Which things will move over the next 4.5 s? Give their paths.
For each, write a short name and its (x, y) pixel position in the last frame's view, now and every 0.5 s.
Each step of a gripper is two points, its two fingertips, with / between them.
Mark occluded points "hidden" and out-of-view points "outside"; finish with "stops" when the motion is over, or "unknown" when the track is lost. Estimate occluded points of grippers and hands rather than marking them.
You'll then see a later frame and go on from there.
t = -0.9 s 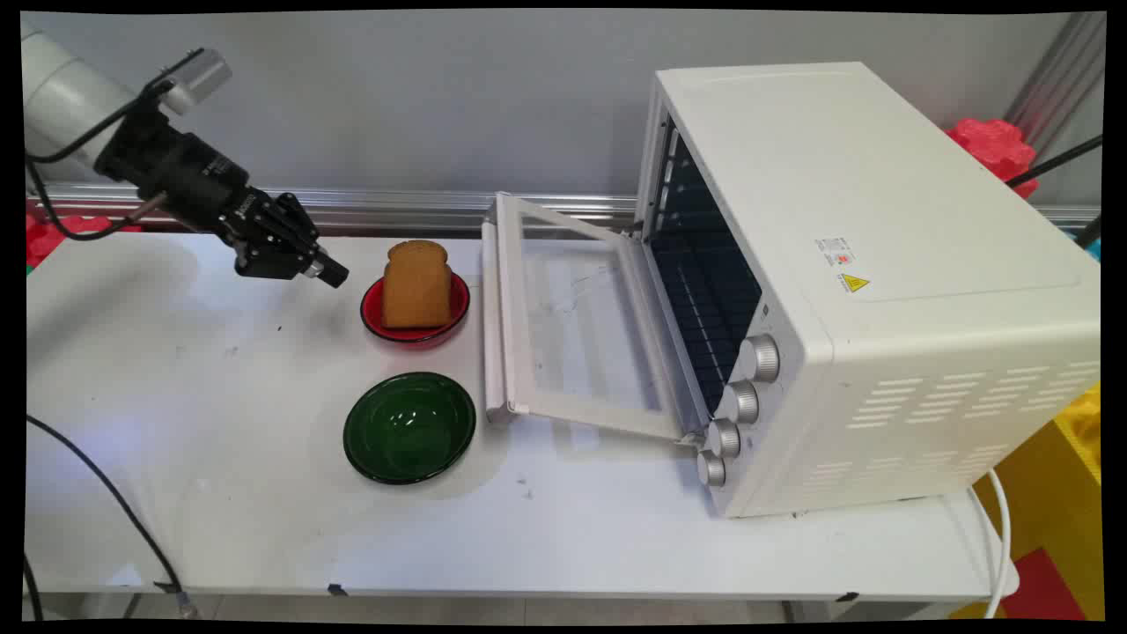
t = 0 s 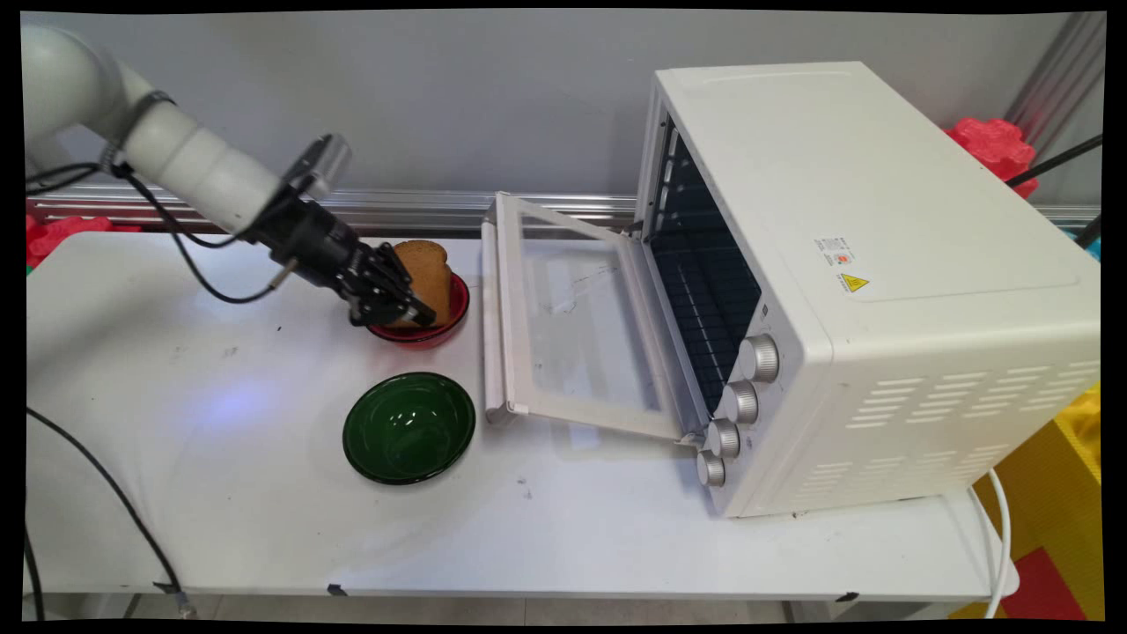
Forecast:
white-framed glass oven door: (576, 317) (576, 317) (576, 317) (576, 317) (576, 317) (578, 313) (583, 305) (592, 295) (605, 286) (622, 277)
black robot gripper: (428, 324)/(433, 315) (464, 339)/(469, 330) (477, 345)/(482, 336) (483, 340)/(488, 331) (490, 335)/(493, 326) (497, 330)/(501, 321) (511, 315)/(514, 306) (523, 291)/(526, 283) (542, 270)/(545, 262) (564, 259)/(568, 251)

